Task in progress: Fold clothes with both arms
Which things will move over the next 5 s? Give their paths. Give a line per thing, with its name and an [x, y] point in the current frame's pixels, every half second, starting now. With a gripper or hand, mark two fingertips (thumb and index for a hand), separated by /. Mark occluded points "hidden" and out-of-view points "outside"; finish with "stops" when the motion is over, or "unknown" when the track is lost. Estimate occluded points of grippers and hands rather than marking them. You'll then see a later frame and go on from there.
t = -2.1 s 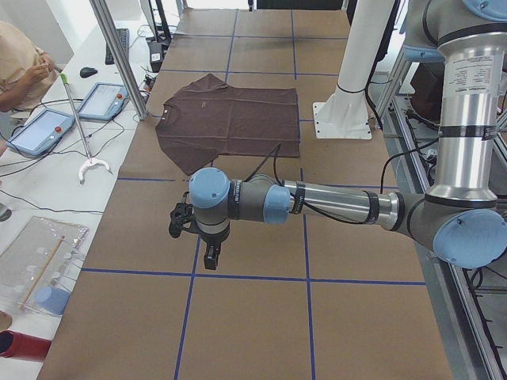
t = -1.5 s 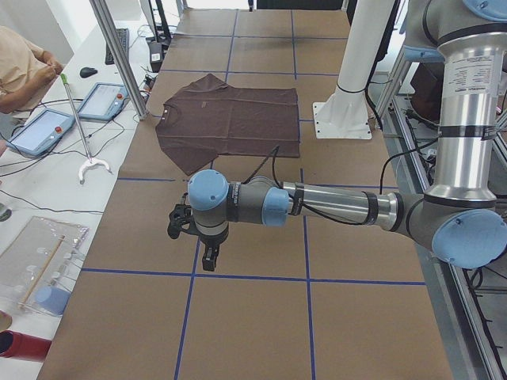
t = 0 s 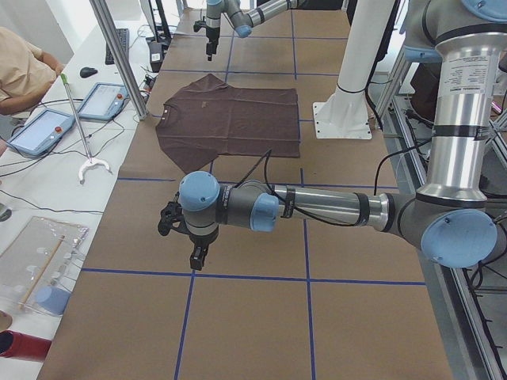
hand on the left: [52, 70]/[56, 74] [52, 70]/[56, 74] [52, 70]/[56, 74] [52, 72]/[57, 74] [52, 74]/[58, 74] [52, 75]/[58, 74] [52, 76]/[58, 74] [49, 74]/[55, 72] [33, 56]/[35, 54] [17, 39]/[15, 36] [26, 47]/[27, 47]
robot's left gripper: [201, 264]/[210, 236] [199, 263]/[210, 236] [200, 264]/[210, 236] [200, 264]/[210, 236] [200, 264]/[210, 236] [199, 261]/[209, 234] [199, 260]/[209, 233] [199, 250]/[209, 223] [195, 217]/[206, 192] [201, 172]/[205, 152] [191, 172]/[194, 156]
robot's right gripper: [211, 61]/[216, 55] [209, 74]/[214, 68] [209, 77]/[213, 72] [209, 77]/[212, 73] [210, 76]/[210, 75] [204, 82]/[205, 82] [201, 92]/[201, 92] [201, 98]/[202, 97] [207, 93]/[213, 89] [219, 82]/[225, 78] [228, 75]/[234, 72]

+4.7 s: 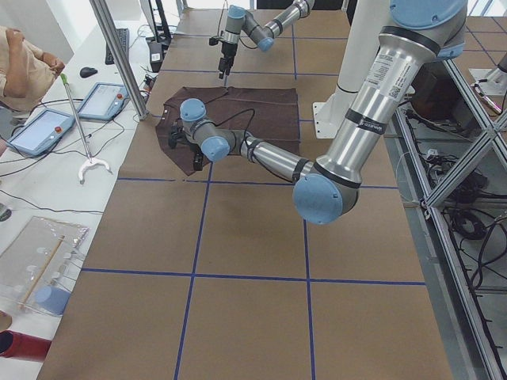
hand on the left: [11, 32]/[8, 29] [34, 55]/[37, 57] [49, 70]/[55, 74] [49, 70]/[55, 74] [39, 65]/[44, 67] [28, 60]/[33, 60] [17, 55]/[22, 53] [15, 53]/[20, 50] [14, 51]/[18, 49] stops
hand on the right: [56, 66]/[58, 73] [56, 66]/[57, 73] [55, 66]/[57, 73] [55, 66]/[57, 73] [45, 61]/[44, 65] [34, 56]/[31, 58] [24, 52]/[18, 50] stops
robot's left gripper: [200, 169]/[203, 151] [189, 173]/[192, 158] [189, 176]/[191, 163] [188, 177]/[190, 168] [188, 171]/[188, 171] [188, 147]/[188, 147] [196, 136]/[196, 136] [191, 134]/[191, 134] [195, 133]/[196, 127] [221, 130]/[222, 112] [256, 126]/[255, 109]
robot's right gripper: [222, 79]/[228, 76] [230, 74]/[235, 71] [230, 74]/[235, 71] [230, 73]/[235, 70] [230, 74]/[235, 70] [230, 74]/[235, 70] [230, 74]/[235, 70] [230, 74]/[235, 70] [230, 74]/[236, 71] [238, 80]/[245, 77] [273, 90]/[280, 86]

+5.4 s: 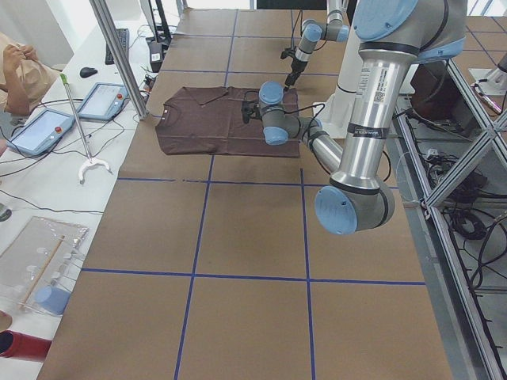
hand on the left: [16, 49]/[20, 46] [16, 49]/[21, 46] outside outside outside [18, 50]/[23, 47] [20, 50]/[25, 47] [24, 50]/[29, 48] stops
robot's left gripper: [266, 134]/[265, 115] [269, 134]/[268, 115] [269, 133]/[268, 114] [269, 133]/[268, 114] [272, 133]/[269, 114] [282, 141]/[276, 124] [290, 154]/[284, 140] [294, 158]/[288, 146] [295, 159]/[289, 148] [296, 160]/[291, 150] [297, 158]/[294, 153]
robot's right gripper: [286, 91]/[292, 86] [289, 91]/[295, 86] [292, 92]/[297, 88] [293, 91]/[296, 89] [295, 89]/[295, 89] stops

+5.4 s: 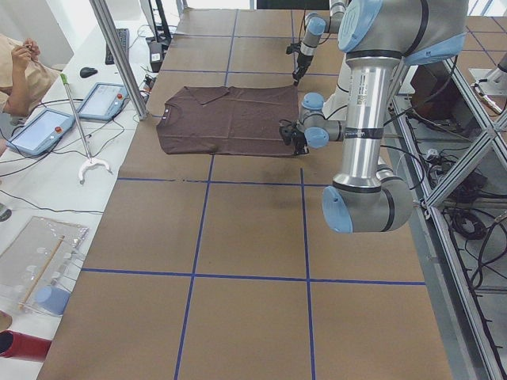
brown T-shirt: [229, 121] [233, 122] [237, 122] [233, 123] [222, 124] [216, 124] [212, 125] stops
hand on the left: [23, 50]/[28, 47] [23, 50]/[27, 47] [22, 51]/[26, 47] [22, 50]/[26, 47] [22, 50]/[25, 46] [20, 49]/[23, 45] [18, 48]/[20, 44] [17, 48]/[18, 43] [20, 48]/[22, 44] stops
robot's left gripper: [296, 154]/[296, 154] [306, 145]/[306, 144] [314, 135]/[314, 135] [275, 130]/[275, 130] [228, 134]/[228, 133] [194, 142]/[194, 142] [185, 149]/[185, 148] [182, 149]/[182, 149] [181, 151]/[181, 150] [184, 152]/[185, 140] [187, 145]/[188, 133]
robot's right gripper: [296, 86]/[296, 85] [299, 82]/[299, 82] [300, 75]/[300, 75] [269, 81]/[269, 81] [228, 80]/[229, 80] [209, 80]/[209, 80] [201, 83]/[201, 83] [197, 80]/[197, 80] [197, 83]/[197, 83] [196, 83]/[204, 80] [223, 87]/[232, 84]

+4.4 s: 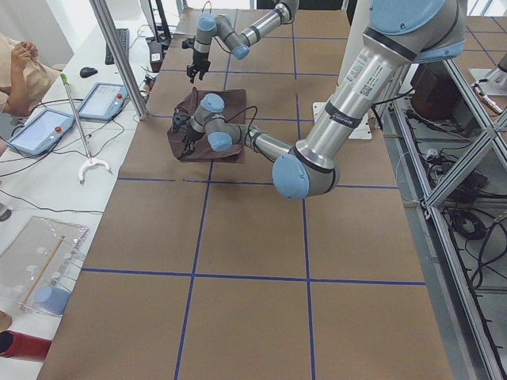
brown T-shirt: [208, 126] [208, 126] [208, 126] [208, 126] [213, 124] [224, 119] [248, 111] [271, 106] stops
robot's left gripper: [183, 154]/[184, 144] [187, 145]/[188, 133] [185, 144]/[187, 131] [185, 142]/[186, 130] [185, 143]/[186, 130] [185, 143]/[186, 130] [192, 131]/[193, 116] [215, 116]/[218, 98] [234, 121]/[234, 103] [249, 133]/[247, 119] [258, 140]/[257, 129]
robot's right gripper: [194, 83]/[201, 81] [219, 87]/[228, 84] [234, 90]/[243, 87] [238, 93]/[247, 89] [242, 93]/[245, 92] [249, 87]/[249, 87] [290, 75]/[290, 75] [321, 81]/[323, 79] [308, 79]/[314, 74] [279, 67]/[289, 64] [274, 66]/[284, 63]

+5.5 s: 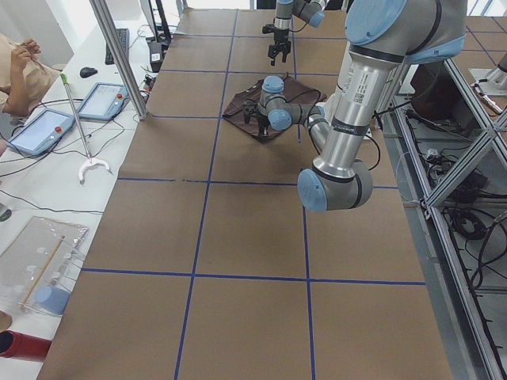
brown T-shirt: [273, 107] [273, 108] [272, 110] [258, 115] [242, 121] [235, 123] stops
robot's left gripper: [260, 139]/[260, 135] [261, 146]/[261, 146] [262, 146]/[262, 145] [240, 134]/[240, 134] [196, 128]/[196, 128] [182, 121]/[183, 111] [199, 119]/[200, 107] [202, 121]/[203, 108] stops
robot's right gripper: [274, 66]/[284, 63] [274, 66]/[284, 63] [274, 66]/[284, 63] [273, 65]/[283, 62] [271, 64]/[282, 61] [267, 67]/[278, 65] [264, 86]/[275, 84] [272, 99]/[277, 92] [282, 103]/[280, 93] stops

